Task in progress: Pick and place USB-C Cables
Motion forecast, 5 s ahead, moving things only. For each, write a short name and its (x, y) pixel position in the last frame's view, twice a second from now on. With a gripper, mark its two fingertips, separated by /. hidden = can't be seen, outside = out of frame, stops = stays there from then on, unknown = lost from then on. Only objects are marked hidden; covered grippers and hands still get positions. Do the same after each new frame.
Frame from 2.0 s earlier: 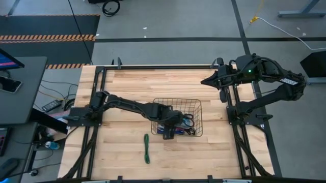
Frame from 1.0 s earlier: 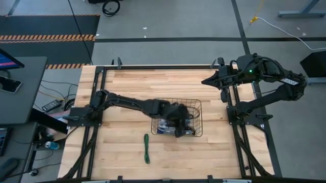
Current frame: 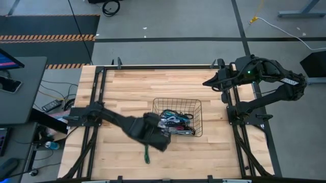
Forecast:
green bundled cable: (147, 148) hidden hidden hidden hidden hidden hidden hidden (158, 136) (169, 121) (180, 106)
wire basket: (177, 117) (177, 117) (177, 117) (177, 117) (177, 117) (177, 117) (177, 117) (177, 117) (183, 112) (187, 108) (190, 103)
gray bundled cable: (177, 131) (177, 131) (177, 131) (177, 131) (177, 131) (177, 131) (177, 131) (177, 131) (182, 126) (185, 121) (187, 116)
robot's left gripper: (156, 130)/(158, 130) (146, 146)/(147, 146) (144, 154)/(150, 154) (143, 152)/(150, 152) (142, 152)/(149, 152) (142, 152)/(149, 152) (146, 153)/(151, 153) (148, 154)/(149, 154) (158, 137)/(159, 138) (161, 131)/(162, 131) (163, 113)/(164, 113)

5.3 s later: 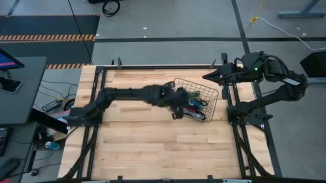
green bundled cable: (186, 97) (192, 102) (194, 111) (191, 117) (190, 118) stops
wire basket: (193, 101) (192, 101) (192, 101) (190, 104) (189, 106) stops
robot's left gripper: (180, 100)/(180, 100) (188, 99)/(188, 99) (189, 112)/(188, 113) (185, 116)/(185, 116) (184, 113)/(184, 115) (185, 105)/(185, 109) (181, 83)/(183, 87) (167, 77)/(168, 79) (160, 83)/(160, 83) stops
robot's right gripper: (202, 78)/(202, 78) (210, 72)/(210, 72) (208, 72)/(208, 72) (206, 73)/(206, 72) (206, 74)/(206, 74) (207, 73)/(207, 73) (211, 75)/(211, 75) (221, 76)/(221, 76) (220, 95)/(220, 95) (220, 98)/(220, 98) (216, 97)/(216, 97)

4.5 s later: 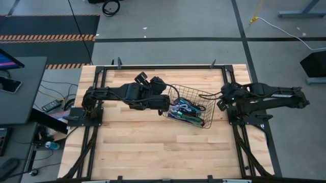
green bundled cable: (188, 118) (187, 118) (181, 121) (174, 125) (174, 125) (173, 125) (169, 127) stops
wire basket: (189, 107) (188, 107) (180, 111) (171, 115) (171, 115) (170, 115) (167, 116) stops
gray bundled cable: (187, 119) (186, 119) (180, 124) (173, 128) (173, 128) (172, 128) (169, 130) stops
robot's right gripper: (220, 98)/(220, 98) (216, 97)/(216, 97) (201, 96)/(201, 96) (192, 98)/(192, 98) (196, 100)/(196, 100) (196, 107)/(196, 107) (190, 109)/(190, 109) (186, 103)/(186, 103) (183, 124)/(183, 124) (185, 134)/(185, 134) (184, 128)/(184, 128)

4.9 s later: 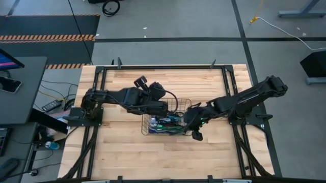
robot's left gripper: (157, 88)/(157, 89) (150, 88)/(150, 88) (140, 86)/(141, 86) (133, 83)/(133, 83) stops
robot's right gripper: (184, 132)/(184, 132) (197, 103)/(197, 103) (219, 85)/(219, 85) (227, 84)/(227, 84) (197, 109)/(197, 109) (184, 116)/(184, 116) (179, 109)/(179, 109) (181, 105)/(181, 105) (181, 99)/(181, 99) (180, 101)/(180, 101) (182, 94)/(182, 94)

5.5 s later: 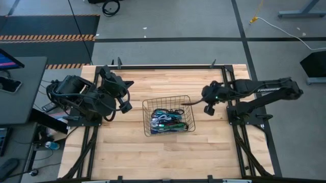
robot's left gripper: (133, 82)/(134, 82) (133, 82)/(134, 82) (133, 82)/(134, 82) (133, 82)/(134, 82) (133, 82)/(134, 82) (133, 82)/(134, 82) (134, 83)/(134, 83) (134, 83)/(134, 83) (135, 84)/(135, 84) (122, 100)/(122, 100) (120, 114)/(120, 114)
robot's right gripper: (202, 100)/(202, 100) (198, 109)/(198, 109) (192, 112)/(192, 112) (192, 114)/(192, 114) (191, 117)/(191, 117) (190, 119)/(190, 119) (190, 114)/(190, 114) (183, 113)/(183, 113) (177, 115)/(177, 115) (200, 94)/(200, 94) (207, 87)/(207, 87)

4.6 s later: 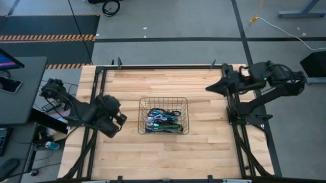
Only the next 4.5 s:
wire basket: (164, 116) (164, 116) (164, 116) (164, 116) (164, 116) (167, 117) (169, 118) stops
robot's left gripper: (121, 104)/(121, 104) (121, 114)/(121, 114) (128, 107)/(128, 107) (134, 101)/(134, 101) (139, 101)/(139, 101) (144, 103)/(144, 103) (149, 106)/(149, 106) (148, 100)/(148, 100) (139, 95)/(139, 95) (139, 96)/(139, 96)
robot's right gripper: (205, 90)/(205, 90) (206, 87)/(206, 87) (205, 88)/(205, 88) (205, 89)/(205, 89) (205, 89)/(205, 89) (205, 89)/(205, 89) (212, 97)/(212, 97) (205, 119)/(205, 119) (200, 124)/(200, 124) (198, 122)/(198, 122)

